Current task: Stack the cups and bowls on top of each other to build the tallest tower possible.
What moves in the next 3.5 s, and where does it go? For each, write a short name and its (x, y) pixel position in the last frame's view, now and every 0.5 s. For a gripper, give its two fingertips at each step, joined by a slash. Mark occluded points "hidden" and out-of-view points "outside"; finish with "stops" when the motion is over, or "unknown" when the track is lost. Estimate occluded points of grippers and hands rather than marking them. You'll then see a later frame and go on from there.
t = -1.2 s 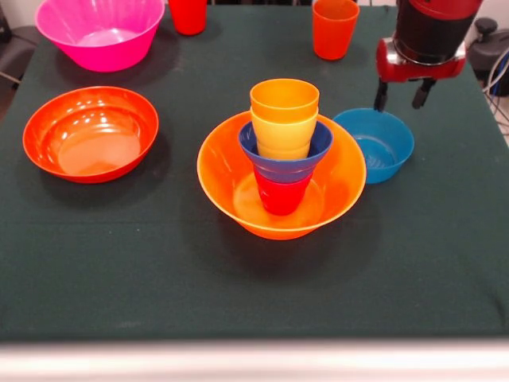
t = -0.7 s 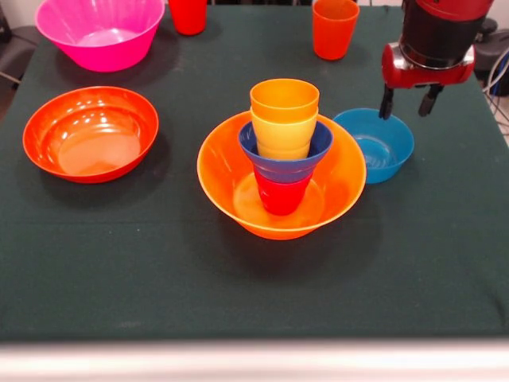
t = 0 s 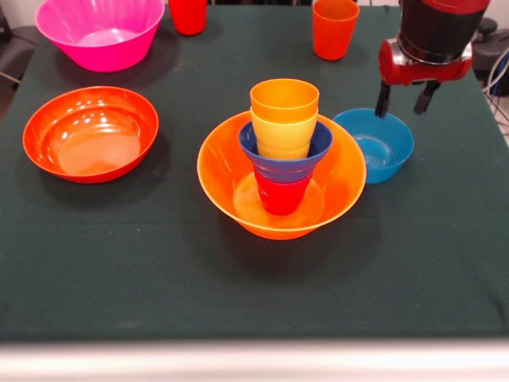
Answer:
light blue bowl: (371, 146) (368, 143) (354, 133) (354, 127) (360, 116) (370, 104) (378, 86) (390, 16)
dark blue bowl: (285, 148) (284, 148) (279, 150) stops
yellow cup: (284, 131) (283, 132) (276, 133) (272, 133) stops
light orange cup: (285, 113) (283, 113) (277, 114) (272, 114) stops
gripper: (416, 114)/(388, 116) (407, 130)/(380, 133) (388, 138)/(388, 138) (390, 136)/(390, 136) (393, 112)/(393, 112) (406, 108)/(406, 108) (412, 85)/(412, 85) (427, 19)/(427, 19)

